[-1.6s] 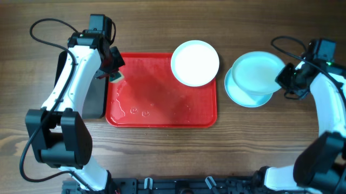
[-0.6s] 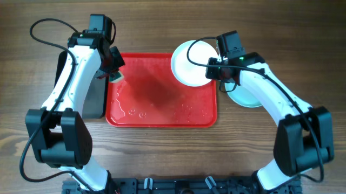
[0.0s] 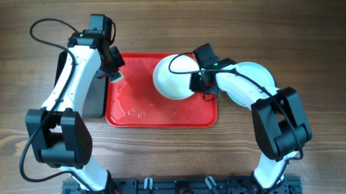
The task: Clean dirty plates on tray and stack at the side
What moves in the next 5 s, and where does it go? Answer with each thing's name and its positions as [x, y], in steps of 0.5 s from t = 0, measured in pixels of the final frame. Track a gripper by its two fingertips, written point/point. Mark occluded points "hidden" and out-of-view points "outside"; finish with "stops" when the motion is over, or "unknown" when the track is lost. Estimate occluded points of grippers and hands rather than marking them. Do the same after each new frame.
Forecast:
white plate: [176, 77] [167, 84] [157, 91] [153, 94] [153, 94] [152, 90] [151, 84] [150, 85] [149, 87] stops
green and yellow sponge: [115, 75] [115, 75] [115, 75] [115, 75] [115, 75] [116, 75] [118, 74] [131, 79] [142, 87] [144, 98] [153, 94]
robot's left gripper: [113, 69]/[113, 69] [112, 70]/[113, 70] [112, 70]/[113, 70] [113, 70]/[113, 70] [113, 69]/[113, 69] [113, 69]/[113, 69] [114, 68]/[114, 68] [136, 76]/[136, 76] [139, 85]/[139, 85] [146, 96]/[146, 97] [141, 75]/[141, 75]
robot's right gripper: [194, 88]/[197, 89] [165, 87]/[177, 85] [166, 84]/[170, 82] [168, 85]/[170, 85] [171, 73]/[176, 71] [173, 82]/[176, 81] [174, 84]/[174, 84] stops

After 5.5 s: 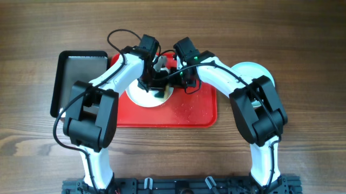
green and yellow sponge: [161, 91] [150, 85] [148, 88] [148, 93] [145, 85] [162, 86] [159, 81] [153, 80] [137, 85] [154, 78] [160, 78]
robot's left gripper: [164, 89]/[164, 89] [129, 82]/[129, 82] [160, 75]/[160, 75] [144, 97]/[144, 97] [144, 71]/[144, 71] [161, 97]/[161, 97] [127, 79]/[127, 79] [159, 82]/[159, 82] [128, 84]/[128, 84] [157, 76]/[157, 76] [145, 92]/[145, 92]

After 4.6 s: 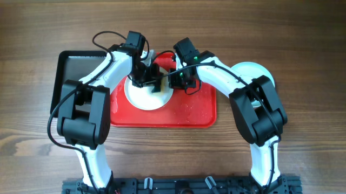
white plate: [149, 88] [149, 88] [149, 88] [158, 79] [169, 70] [180, 60] [174, 68] [185, 75] [219, 78] [251, 81] [250, 84]
green and yellow sponge: [158, 85] [161, 75] [163, 66] [150, 68] [134, 73] [117, 77] [115, 78] [115, 78] [115, 78] [115, 79] [99, 79]
robot's left gripper: [159, 83]/[159, 83] [135, 88]/[135, 88] [161, 65]/[161, 65] [118, 63]/[118, 63] [113, 72]/[113, 72] [113, 73]/[113, 72] [113, 73]/[113, 72] [113, 73]/[113, 73] [113, 74]/[113, 74] [113, 74]/[113, 74] [92, 68]/[92, 68]
robot's right gripper: [172, 87]/[172, 87] [170, 88]/[170, 88] [171, 86]/[172, 86] [174, 89]/[175, 89] [196, 68]/[196, 68] [196, 61]/[196, 61] [195, 60]/[195, 60] [176, 86]/[176, 86] [236, 66]/[237, 66] [274, 91]/[274, 91] [260, 73]/[274, 83]

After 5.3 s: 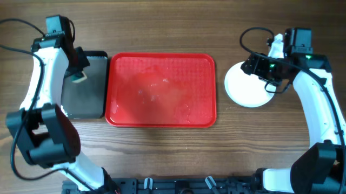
green and yellow sponge: [79, 76] [83, 87] [82, 84] stops
robot's left gripper: [76, 69]/[77, 69] [69, 89]/[94, 81] [46, 54]/[75, 39] [47, 55]/[76, 39] [48, 55]/[77, 39] [48, 55]/[77, 39] [48, 55]/[77, 39] [48, 55]/[77, 39] [34, 55]/[66, 36] [12, 107]/[49, 85] [62, 103]/[91, 95]
robot's right gripper: [241, 67]/[258, 74] [237, 70]/[253, 76] [250, 54]/[279, 58] [258, 95]/[287, 99] [250, 85]/[280, 79] [232, 105]/[261, 95] stops

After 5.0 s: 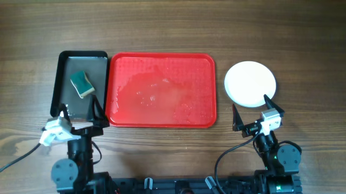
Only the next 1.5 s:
robot's left gripper: [63, 103]/[92, 95] [71, 102]/[100, 96] [79, 106]/[106, 100] [79, 106]/[106, 100]

